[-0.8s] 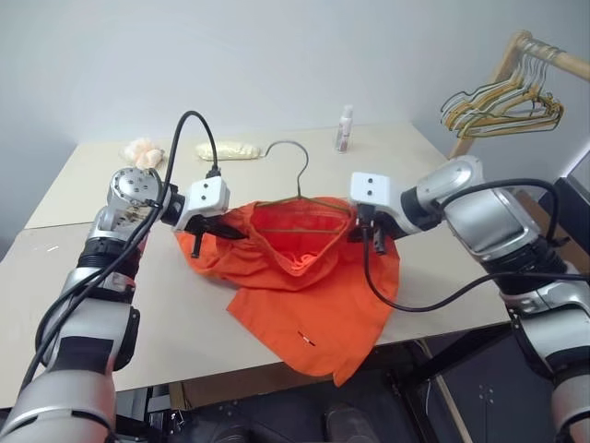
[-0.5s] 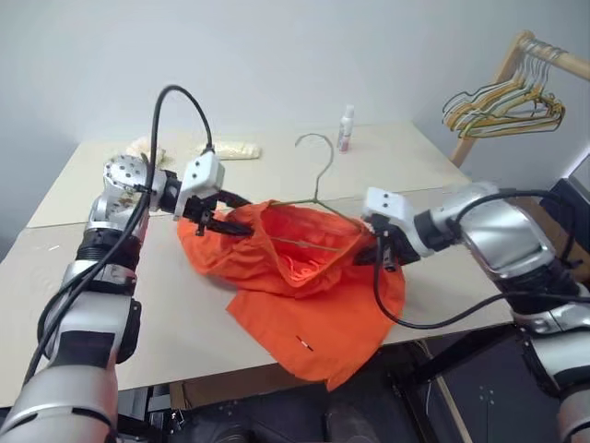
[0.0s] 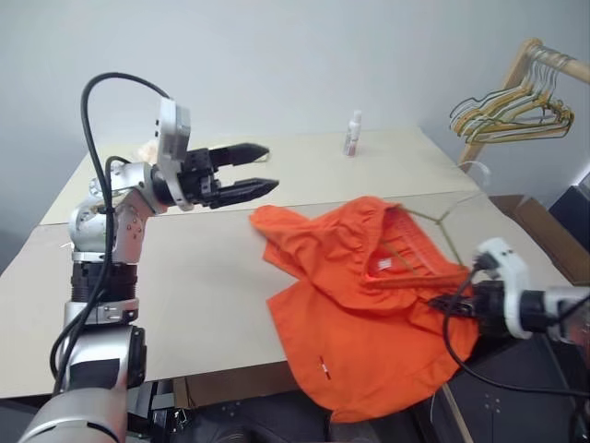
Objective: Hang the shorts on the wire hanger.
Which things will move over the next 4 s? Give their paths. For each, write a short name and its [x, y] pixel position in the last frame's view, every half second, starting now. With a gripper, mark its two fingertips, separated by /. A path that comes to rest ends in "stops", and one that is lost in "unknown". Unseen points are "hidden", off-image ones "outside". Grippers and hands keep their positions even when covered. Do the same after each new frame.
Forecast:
orange shorts: [370, 307] [439, 280] [490, 281] [541, 282] [541, 291] [537, 298] [533, 302] [551, 330] [558, 341]
wire hanger: [430, 234] [531, 230] hidden hidden hidden hidden hidden hidden hidden
left gripper: [269, 150]/[279, 183] [288, 129]/[299, 160] [286, 126]/[298, 155] [285, 122]/[298, 150] [288, 125]/[300, 155] [286, 132]/[298, 162] [264, 158]/[280, 187] [241, 217]/[258, 247] [230, 240]/[248, 271]
right gripper: [431, 300]/[429, 304] [505, 290]/[503, 294] outside outside outside outside outside [361, 201]/[344, 237] [360, 201]/[343, 237]

